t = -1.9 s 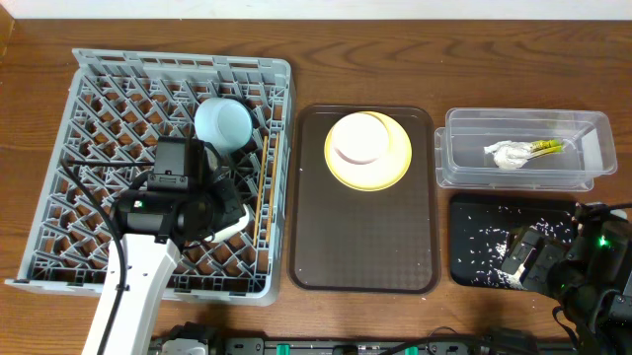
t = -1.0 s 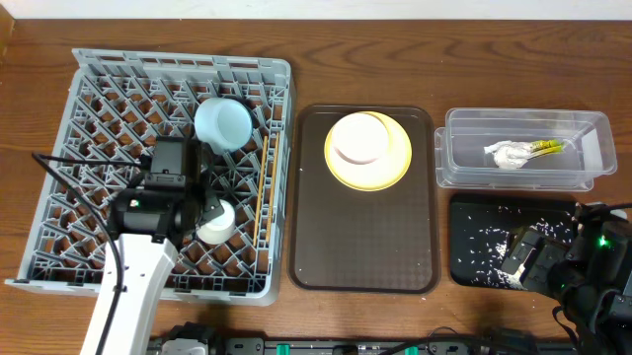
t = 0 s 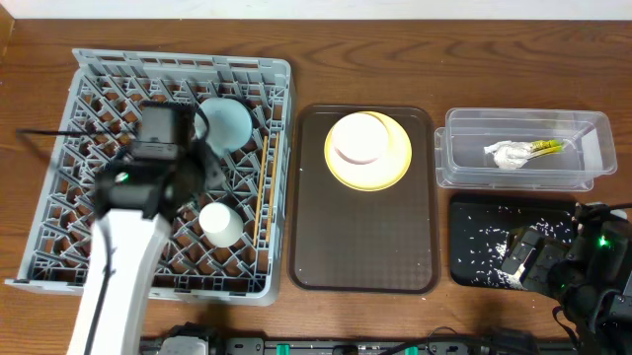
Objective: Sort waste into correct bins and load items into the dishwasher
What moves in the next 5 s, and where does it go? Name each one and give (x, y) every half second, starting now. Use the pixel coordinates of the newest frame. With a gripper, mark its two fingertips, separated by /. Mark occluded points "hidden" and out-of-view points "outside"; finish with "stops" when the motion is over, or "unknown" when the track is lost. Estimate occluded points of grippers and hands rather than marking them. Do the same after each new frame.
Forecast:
pale pink bowl: (359, 138) (359, 138) (359, 138) (358, 139) (355, 140) hidden hidden (230, 151) (233, 153) (237, 155) (238, 158)
robot's left gripper: (194, 171)/(211, 162) (266, 124)/(301, 118) (355, 132)/(383, 134) (376, 141)/(397, 146) (377, 149)/(379, 150) (378, 132)/(380, 132) (294, 134)/(296, 134) (223, 135)/(224, 134) (230, 141)/(231, 140) (244, 145)/(244, 144) (241, 142)/(241, 141)

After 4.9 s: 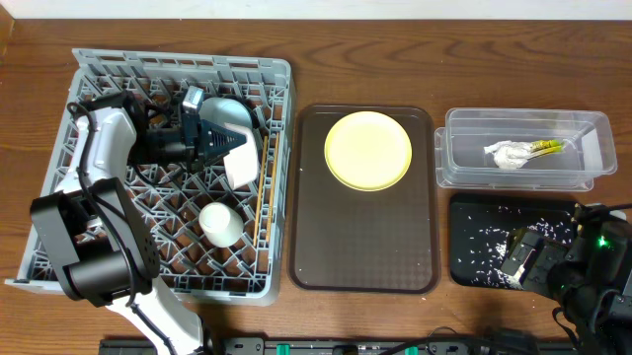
pale pink bowl: (240, 157) (232, 162) (217, 177) (205, 184) stops
yellow plate: (368, 151) (368, 151) (368, 151) (368, 151) (368, 151) (368, 151) (368, 151) (368, 151) (368, 151) (365, 173) (362, 195)
robot's left gripper: (244, 142)/(244, 141) (225, 145)/(225, 144) (180, 172)/(188, 155) (172, 164)/(186, 155) (183, 171)/(196, 165) (188, 192)/(199, 187) (187, 175)/(220, 158) (273, 154)/(288, 149) (364, 136)/(366, 136) (353, 175)/(356, 175) (352, 223)/(358, 224)

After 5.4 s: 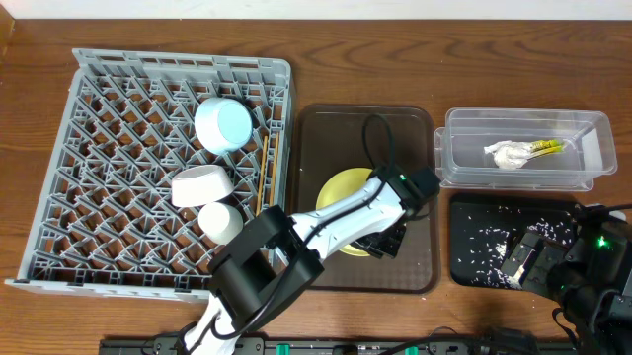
yellow plate: (359, 212) (360, 212) (361, 213) (364, 213) (376, 213) (379, 195) (323, 152) (275, 130) (261, 132) (247, 134) (251, 138)
robot's left gripper: (363, 248)/(368, 251) (336, 223)/(351, 229) (307, 197)/(336, 204) (315, 211)/(332, 215) (334, 207)/(339, 208) (334, 203)/(335, 203) (276, 157)/(278, 157) (171, 123)/(173, 122) (194, 120)/(196, 120) (222, 124)/(223, 124) (209, 124)/(241, 126)

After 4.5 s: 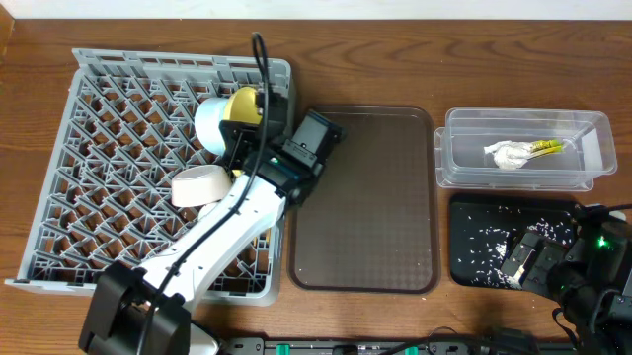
yellow plate: (247, 134) (251, 138) (254, 142) stops
robot's left gripper: (222, 124)/(223, 124) (209, 124)/(241, 126) (209, 126)/(268, 125) (185, 142)/(245, 133) (192, 162)/(250, 155) (200, 161)/(257, 155) stops
robot's right gripper: (512, 235)/(571, 260) (512, 235)/(571, 260) (512, 235)/(571, 260) (512, 235)/(571, 260) (512, 235)/(571, 260) (531, 174)/(592, 195) (553, 187)/outside (485, 206)/(562, 190) (458, 200)/(520, 184) (457, 199)/(515, 189) (461, 204)/(516, 200)

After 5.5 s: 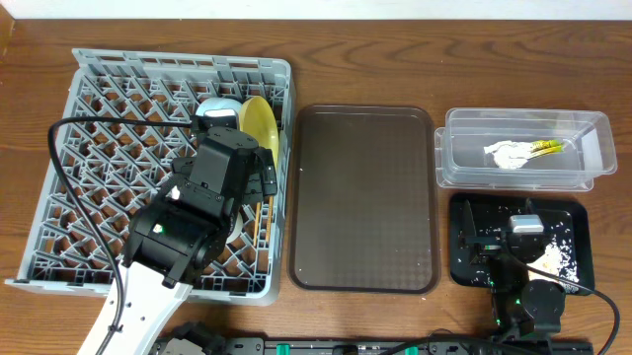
robot's left gripper: (203, 160)/(259, 155) (202, 160)/(259, 155) (202, 160)/(259, 155) (118, 195)/(179, 173) (123, 245)/(173, 220) (138, 192)/(182, 180) (156, 197)/(196, 185) (170, 204)/(218, 198) stops

